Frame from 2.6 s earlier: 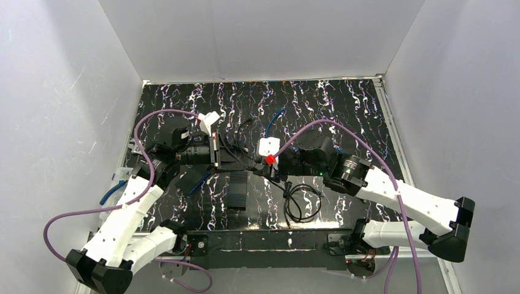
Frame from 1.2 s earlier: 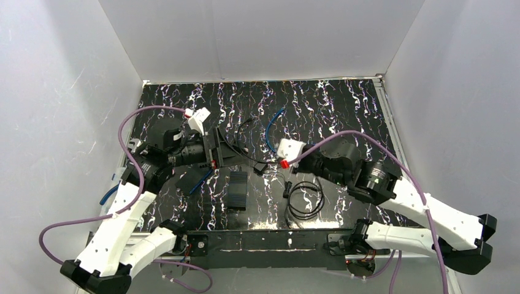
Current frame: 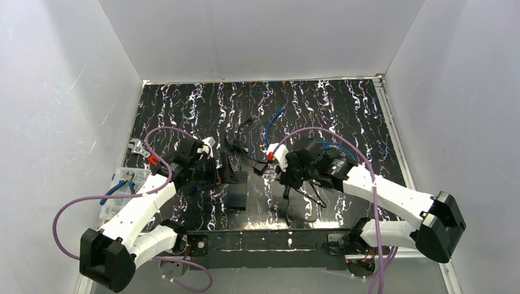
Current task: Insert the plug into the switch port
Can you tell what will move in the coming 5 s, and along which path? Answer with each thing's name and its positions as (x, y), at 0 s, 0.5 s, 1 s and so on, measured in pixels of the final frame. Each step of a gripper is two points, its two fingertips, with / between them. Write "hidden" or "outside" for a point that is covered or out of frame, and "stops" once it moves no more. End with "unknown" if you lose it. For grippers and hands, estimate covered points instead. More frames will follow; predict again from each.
coiled black cable with plug: (304, 188) (305, 188) (302, 191) (299, 193) (297, 194) (297, 196) stops
left gripper: (230, 162)/(237, 183) (229, 169)/(240, 189) (230, 172)/(242, 196) (231, 174)/(242, 198) (232, 178)/(241, 200) (232, 183)/(240, 202) stops
right gripper: (275, 175)/(277, 179) (267, 189)/(268, 193) (259, 195)/(261, 199) (254, 199)/(257, 203) (252, 201)/(254, 205) stops

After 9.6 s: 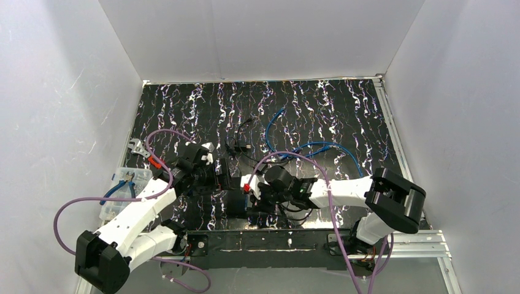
short black cable: (248, 148) (248, 148) (248, 148) (248, 148) (249, 148) (249, 148) (253, 151) (262, 158) (271, 164) (275, 178) (274, 189)
left gripper: (231, 167)/(238, 188) (225, 168)/(231, 188) (223, 166)/(229, 186) (223, 165)/(229, 184) (223, 166)/(229, 184) (223, 166)/(230, 184) (223, 167)/(231, 184) (225, 168)/(233, 182) (227, 169)/(236, 180) (234, 170)/(239, 177) (241, 168)/(242, 173)
right gripper: (251, 206)/(253, 211) (250, 189)/(257, 197) (256, 141)/(266, 156) (256, 130)/(266, 148) (251, 136)/(260, 151) (245, 141)/(254, 153) (248, 150)/(255, 159) (261, 163)/(267, 170) (275, 177)/(279, 181) (283, 194)/(285, 198) (283, 204)/(284, 208)

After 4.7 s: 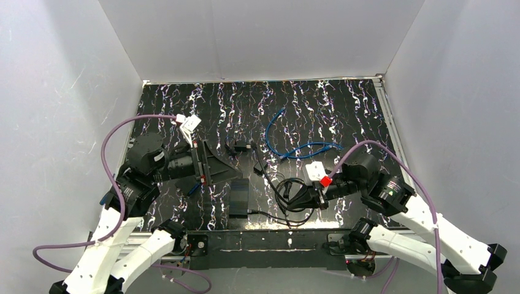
short black cable: (275, 186) (272, 191) (269, 197) (272, 201) (271, 203) (266, 203) (245, 197) (238, 193) (231, 192) (227, 191) (227, 192)
left gripper: (239, 171)/(241, 175) (242, 166)/(243, 170) (245, 161)/(244, 165) (246, 162)/(245, 165) (246, 162)/(244, 165) (243, 162)/(242, 165) (240, 163)/(238, 166) (231, 159)/(229, 162) (222, 159)/(220, 162) (218, 159)/(216, 162) (217, 159)/(216, 163)
right gripper: (286, 202)/(288, 206) (280, 205)/(282, 209) (274, 208)/(275, 212) (280, 214)/(282, 218) (282, 220)/(284, 224) (282, 219)/(285, 226) (271, 194)/(277, 210) (245, 165)/(246, 180) (227, 160)/(229, 172) (222, 166)/(227, 177) (217, 168)/(222, 179)

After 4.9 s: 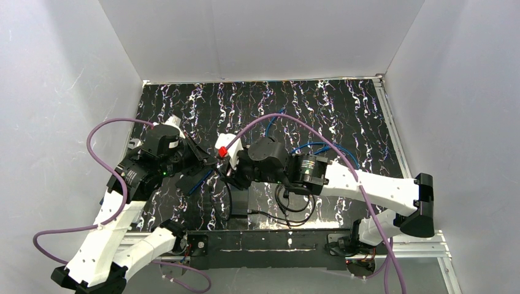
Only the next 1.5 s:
short black cable: (227, 191) (228, 194) (237, 199) (256, 212)
left gripper: (218, 159)/(216, 162) (216, 159)/(214, 164) (221, 157)/(217, 168) (233, 171)/(228, 177)
right gripper: (218, 167)/(223, 179) (214, 168)/(218, 177) (222, 172)/(224, 176) (252, 188)/(253, 192)

